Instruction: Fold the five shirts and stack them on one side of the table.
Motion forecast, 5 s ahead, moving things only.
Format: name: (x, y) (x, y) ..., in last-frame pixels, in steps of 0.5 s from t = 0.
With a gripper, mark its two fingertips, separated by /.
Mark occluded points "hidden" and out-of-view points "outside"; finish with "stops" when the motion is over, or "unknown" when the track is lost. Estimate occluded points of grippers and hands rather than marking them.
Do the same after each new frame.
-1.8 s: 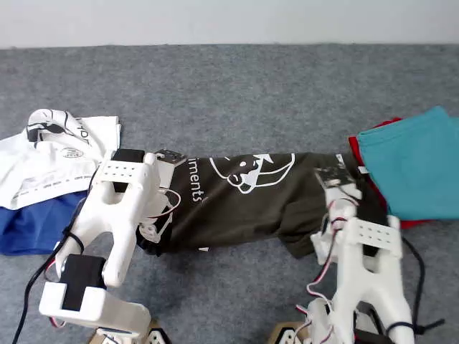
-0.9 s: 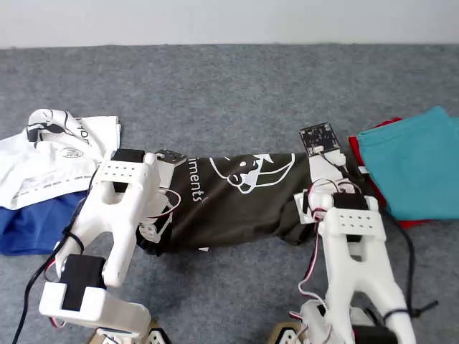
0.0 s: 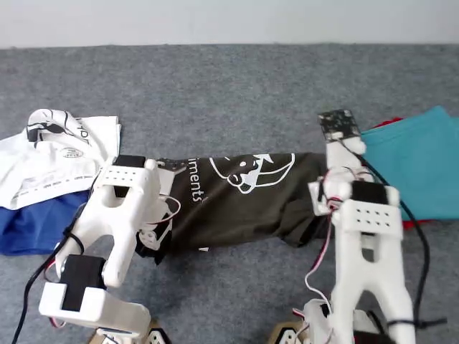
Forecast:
right gripper: (328, 206)/(344, 206) (319, 244)/(335, 244) (298, 244)/(310, 243) (299, 232)/(307, 231) (296, 230)/(304, 229) (296, 212)/(311, 210) (328, 212)/(345, 213) (337, 217)/(352, 218) (344, 221)/(359, 223) (332, 232)/(346, 233) (303, 234)/(317, 232)

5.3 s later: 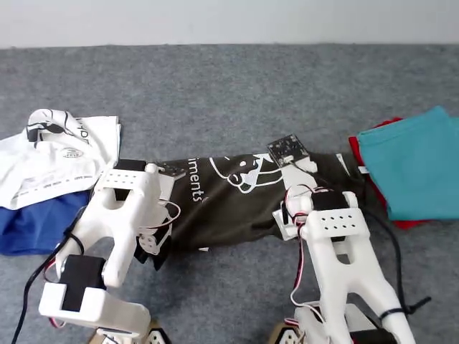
dark olive printed shirt: (255, 199) (255, 199) (255, 199) (255, 199) (255, 199) (255, 199) (255, 199) (255, 199) (255, 200) (250, 200) (240, 199)
left gripper: (157, 270)/(143, 264) (157, 270)/(143, 264) (157, 270)/(143, 264) (157, 270)/(143, 264) (157, 265)/(143, 258) (158, 240)/(142, 233) (161, 226)/(140, 221) (165, 213)/(138, 209) (164, 216)/(157, 214) (158, 212)/(153, 211) (169, 209)/(164, 207)
right gripper: (293, 230)/(306, 227) (292, 224)/(305, 221) (293, 236)/(306, 233) (291, 237)/(302, 234) (290, 238)/(299, 235) (293, 235)/(304, 233) (303, 233)/(315, 231) (313, 230)/(326, 229) (311, 239)/(324, 237) (311, 240)/(323, 239) (328, 242)/(342, 243)

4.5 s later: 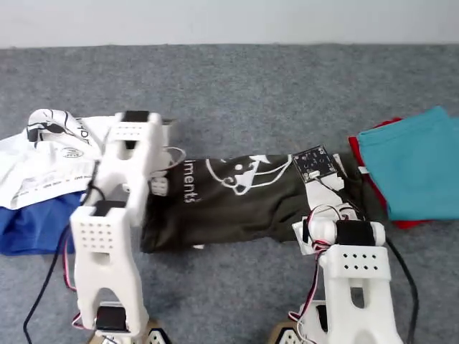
dark olive printed shirt: (250, 200) (240, 199) (230, 199) (232, 198) (243, 196) (254, 195) (259, 194) (267, 193) (284, 193) (282, 194) (281, 194)
left gripper: (158, 212)/(153, 211) (169, 209)/(164, 207) (179, 205)/(174, 202) (203, 199)/(198, 196) (236, 190)/(231, 187) (269, 182)/(264, 179) (285, 186)/(280, 182) (302, 190)/(297, 186) (328, 189)/(320, 182) (326, 194)/(307, 179) (288, 187)/(270, 175)
right gripper: (311, 240)/(323, 239) (328, 242)/(342, 243) (346, 245)/(360, 248) (355, 250)/(368, 255) (357, 257)/(370, 262) (360, 264)/(373, 269) stops

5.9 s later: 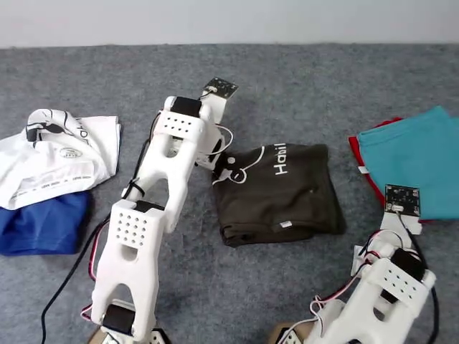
dark olive printed shirt: (278, 194) (275, 194) (273, 193) (273, 198) (273, 198) (273, 198) (275, 195) (277, 189) (315, 160) (373, 143) (407, 163)
left gripper: (218, 175)/(203, 168) (226, 201)/(210, 193) (235, 226)/(218, 217) (219, 262)/(202, 244) (215, 243)/(198, 231) (221, 231)/(205, 216) (218, 240)/(201, 222) (217, 247)/(198, 226) stops
right gripper: (361, 264)/(374, 270) (361, 264)/(374, 270) (361, 264)/(374, 270) (361, 264)/(374, 270) (349, 243)/(368, 248) (318, 219)/(341, 219) (300, 213)/(314, 211) (298, 199)/(305, 197) (337, 170)/(344, 171) (402, 162)/(408, 166) (443, 185)/(448, 190)

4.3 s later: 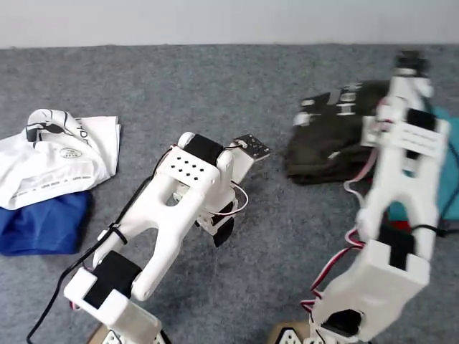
dark olive printed shirt: (351, 134) (407, 158) (408, 171) (410, 175) (410, 178) stops
left gripper: (217, 247)/(198, 226) (217, 247)/(198, 226) (217, 247)/(198, 226) (213, 255)/(194, 235) (212, 257)/(193, 236) (212, 257)/(193, 236) (212, 257)/(193, 236) (187, 232)/(164, 219) (85, 188)/(52, 194) (28, 190)/(6, 201) (14, 188)/(7, 193)
right gripper: (376, 149)/(382, 151) (440, 182)/(445, 187) (446, 191)/(451, 196) (441, 198)/(446, 203) (433, 192)/(440, 199) (424, 183)/(433, 191) (415, 174)/(426, 184) (426, 172)/(440, 182) (417, 195)/(432, 204) (397, 207)/(413, 217) (396, 209)/(412, 218)

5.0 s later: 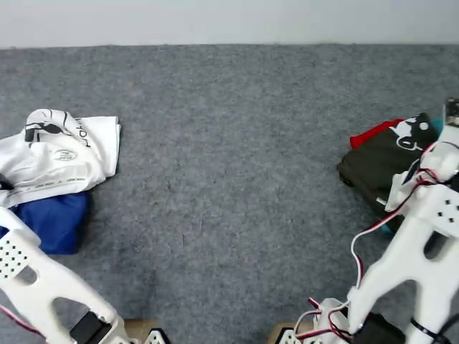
white printed shirt: (53, 158) (53, 156) (86, 155) (183, 173) (217, 194) (232, 204) stops
left gripper: (14, 188)/(7, 193) (12, 166)/(7, 170) (96, 150)/(90, 152) (239, 183)/(233, 179) (263, 211)/(255, 205) (282, 230)/(264, 217) (180, 190)/(156, 185) (128, 196)/(105, 193) (151, 208)/(126, 203) (146, 181)/(119, 178) (158, 214)/(132, 208)
right gripper: (396, 209)/(412, 218) (371, 210)/(389, 215) (361, 210)/(379, 214) (365, 212)/(384, 217) (382, 218)/(399, 226) (370, 217)/(389, 223) (280, 221)/(296, 214) (232, 257)/(244, 241) (233, 263)/(240, 255) (245, 257)/(255, 247) (261, 255)/(271, 245)

